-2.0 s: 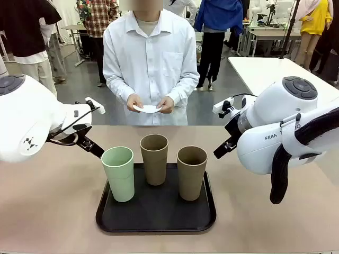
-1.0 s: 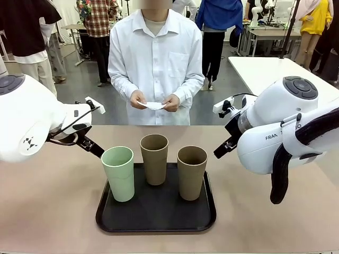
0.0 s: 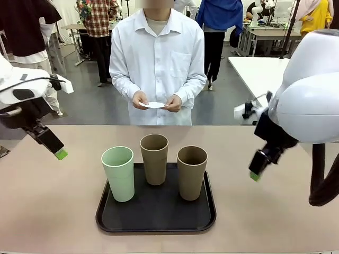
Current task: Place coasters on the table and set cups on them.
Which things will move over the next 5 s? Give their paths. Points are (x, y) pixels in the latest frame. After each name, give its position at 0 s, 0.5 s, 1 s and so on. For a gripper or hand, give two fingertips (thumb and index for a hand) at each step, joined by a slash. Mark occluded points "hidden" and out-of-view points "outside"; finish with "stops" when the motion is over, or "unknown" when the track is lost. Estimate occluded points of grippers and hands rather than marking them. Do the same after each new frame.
white scalloped coaster: (158, 105) (158, 105) (158, 106) (158, 106) (160, 104) (161, 107) (215, 127) (251, 146) stops
stack of white coasters: (151, 105) (152, 105) (152, 105) (152, 105) (153, 103) (151, 106) (154, 103) (153, 104) (150, 103) (146, 104) (145, 105)
hand on the left: (148, 104)/(149, 108) (148, 104)/(149, 108) (148, 104)/(149, 108) (148, 104)/(149, 108) (148, 102)/(150, 106) (148, 105)/(149, 108) (148, 101)/(153, 107) (147, 102)/(152, 107) (144, 102)/(150, 106) (140, 103)/(145, 107) (139, 105)/(143, 108)
hand on the right: (166, 104)/(162, 108) (165, 105)/(162, 108) (165, 105)/(163, 109) (165, 105)/(163, 109) (166, 102)/(163, 106) (172, 105)/(167, 108) (220, 123)/(220, 125) (230, 129)/(233, 130) (180, 106)/(180, 113) (151, 102)/(152, 106) (150, 103)/(150, 107)
robot's left gripper: (63, 157)/(46, 142) (64, 157)/(47, 144) (37, 139)/(32, 148) outside outside/(3, 155) (1, 127)/(4, 152) stops
robot's right gripper: (272, 163)/(253, 177) (271, 161)/(252, 175) (286, 163)/(278, 156) (294, 172)/(304, 149) (305, 165)/(318, 141) (301, 166)/(313, 142) stops

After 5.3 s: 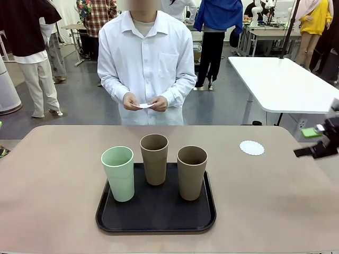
stack of white coasters: (144, 106) (150, 105) (154, 105) stops
hand on the left: (138, 105)/(142, 108) (145, 104)/(147, 108) (150, 104)/(151, 108) stops
hand on the right: (149, 104)/(149, 108) (156, 103)/(156, 108) (160, 103)/(160, 107) stops
robot's right gripper: (294, 152)/(300, 133) (265, 123)/(263, 125) (243, 123)/(239, 134) (242, 126)/(238, 138) (243, 130)/(245, 143) (240, 126)/(242, 138) (228, 144)/(234, 158) (231, 142)/(236, 156) (221, 152)/(228, 166) (209, 159)/(216, 174) (199, 160)/(207, 176)

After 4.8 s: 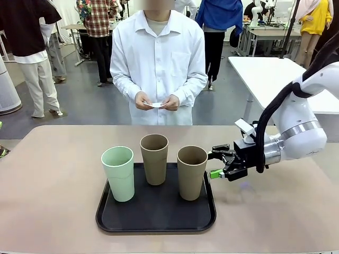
brown plastic cup: (192, 173) (192, 173) (191, 172) (190, 172) (188, 172) (188, 173) (188, 174) (188, 173) (194, 153) (205, 117) (210, 94)
robot's right gripper: (202, 160)/(210, 175) (196, 164)/(205, 179) (192, 168)/(202, 184) (189, 169)/(198, 185) (184, 172)/(194, 188) (180, 174)/(191, 190) (177, 176)/(189, 193) (176, 182)/(181, 189) (182, 162)/(188, 176) (195, 118)/(199, 131) (199, 101)/(202, 114)

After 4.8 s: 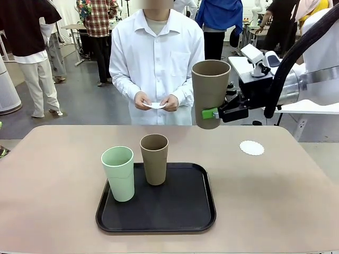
brown plastic cup: (210, 93) (210, 95) (223, 87) (257, 73) (271, 69) (275, 71) (277, 75) (273, 89) (270, 103) (263, 120) (260, 122)
robot's right gripper: (198, 102)/(201, 115) (198, 103)/(201, 116) (204, 99)/(207, 111) (250, 79)/(250, 85) (259, 75)/(258, 80) (266, 77)/(264, 82) (267, 80)/(265, 85) (267, 80)/(265, 85) (258, 109)/(260, 118) (252, 124)/(254, 133) (249, 128)/(252, 136)

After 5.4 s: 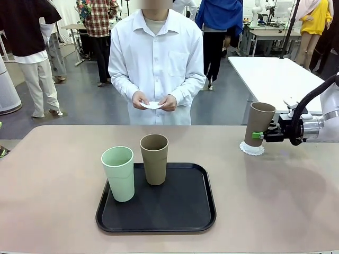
brown plastic cup: (258, 124) (257, 126) (257, 128) (257, 129) stops
robot's right gripper: (248, 127)/(251, 135) (247, 130)/(250, 138) (247, 131)/(250, 139) (247, 132)/(250, 140) (247, 132)/(250, 141) (247, 135)/(250, 144) (247, 136)/(251, 146) (250, 138)/(254, 148) (258, 136)/(262, 146) (279, 135)/(280, 142) (311, 113)/(297, 117)

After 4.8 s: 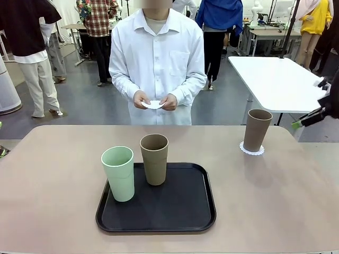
robot's right gripper: (302, 120)/(294, 125) (312, 112)/(294, 115) (317, 106)/(293, 112) (317, 107)/(294, 113) (316, 107)/(293, 113) (318, 108)/(295, 114) outside/(327, 126) outside (338, 146)/outside stops

